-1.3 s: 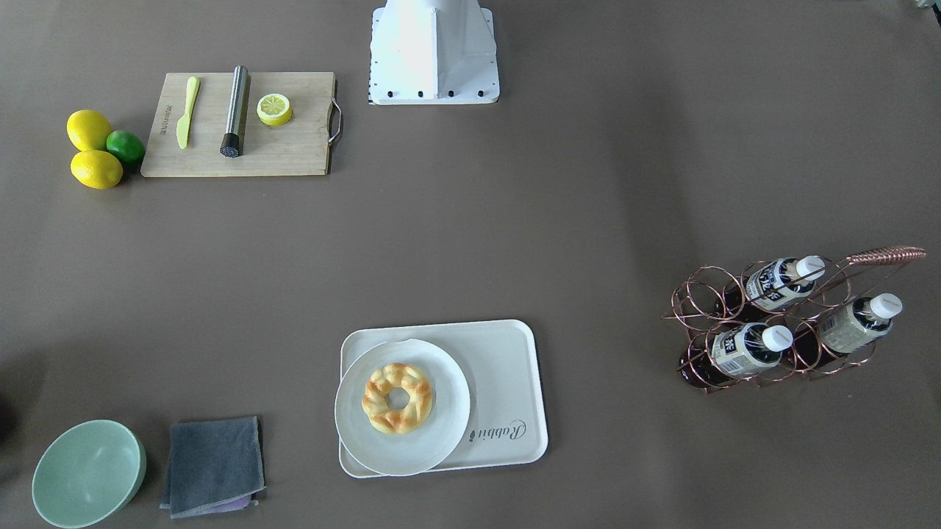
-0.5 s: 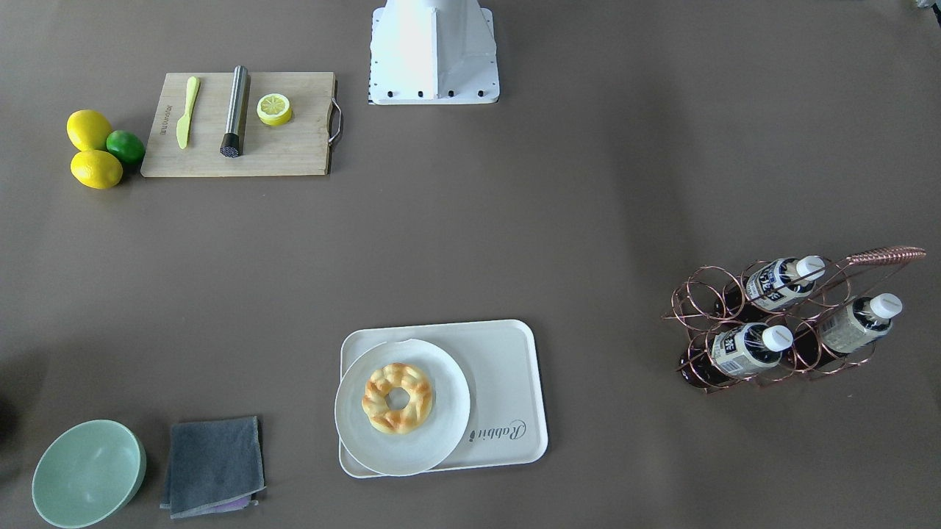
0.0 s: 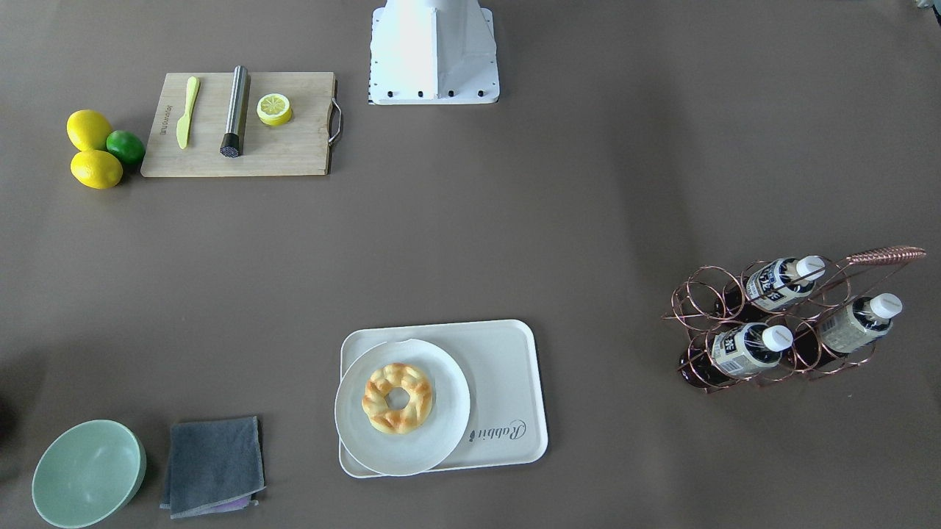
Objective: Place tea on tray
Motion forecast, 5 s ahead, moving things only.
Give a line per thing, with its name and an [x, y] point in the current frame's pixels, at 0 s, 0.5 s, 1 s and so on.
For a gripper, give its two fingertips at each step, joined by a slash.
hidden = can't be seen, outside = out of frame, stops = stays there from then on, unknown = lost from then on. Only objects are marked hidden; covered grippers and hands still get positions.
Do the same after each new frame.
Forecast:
robot's left gripper: outside outside outside/[924, 119] outside/[924, 119] outside/[923, 120] outside/[925, 122] outside/[938, 125] outside/[897, 173] [877, 217]/[818, 211] [841, 245]/[782, 240] [838, 263]/[780, 258]

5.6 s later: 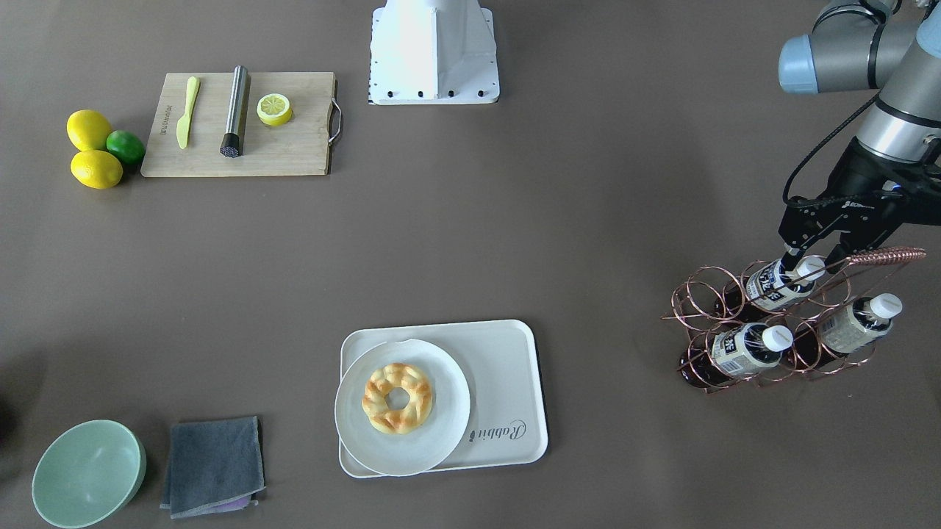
tea bottle with white cap: [767, 288] [767, 288] [786, 276] [813, 257] [840, 238] [768, 197] [693, 155] [577, 145] [514, 154] [470, 166] [429, 178]
robot's left gripper: [830, 268]/[784, 265] [817, 272]/[793, 270] [818, 268]/[797, 266] [848, 248]/[826, 245] [910, 210]/[886, 206] [876, 136]/[851, 131] [758, 111]/[733, 102] [611, 107]/[586, 101] [491, 128]/[467, 125] [448, 144]/[426, 140] [438, 154]/[416, 151]

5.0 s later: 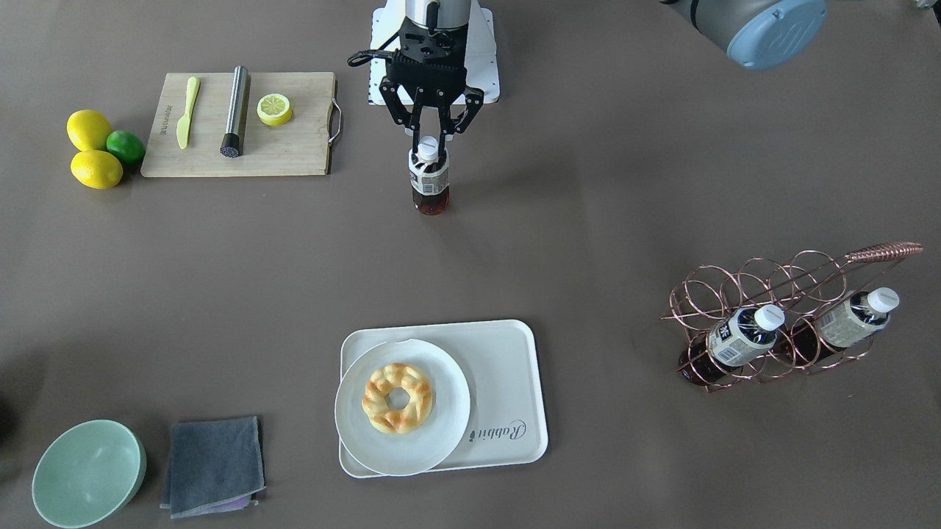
robot's left gripper: [437, 154]/[416, 150] [440, 158]/[419, 156] [450, 159]/[411, 154] [465, 145]/[407, 136] [551, 147]/[487, 138] [700, 141]/[634, 131] [822, 134]/[755, 128] [851, 135]/[785, 131] stops
robot's right gripper: outside outside outside outside outside [174, 159]/[112, 174] [364, 149]/[305, 158] [432, 146]/[375, 154] [458, 144]/[402, 152] [448, 151]/[404, 155] [446, 151]/[415, 153]

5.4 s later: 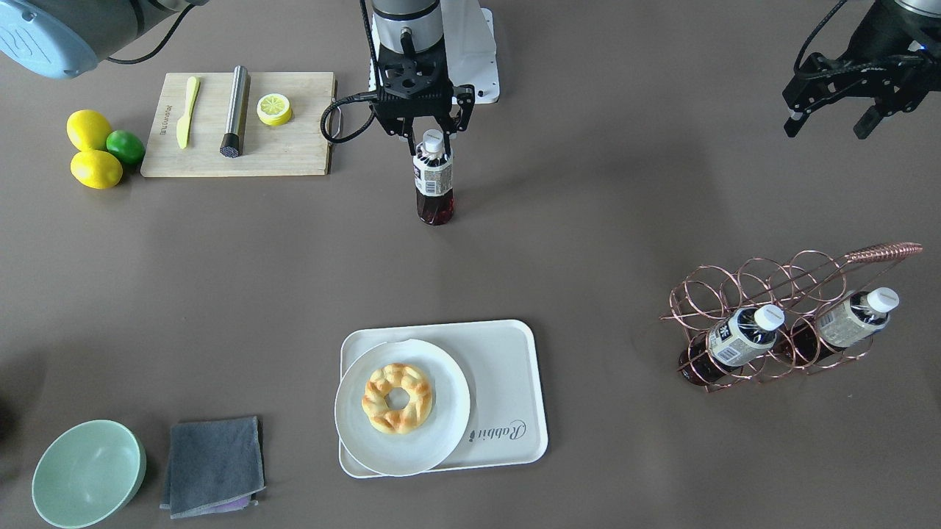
tea bottle with white cap: [432, 179] [442, 183] [456, 198] [489, 288] [513, 359] [507, 373] stops
robot's left gripper: [856, 134]/[791, 132] [854, 134]/[790, 133] [903, 117]/[839, 117] outside outside outside outside outside outside stops
robot's right gripper: [447, 150]/[415, 152] [448, 145]/[426, 147] [466, 156]/[442, 158] [512, 261]/[487, 263] [537, 345]/[511, 347] [529, 364]/[503, 366] [549, 357]/[493, 362] [523, 318]/[445, 330] [264, 330]/[184, 352] outside outside

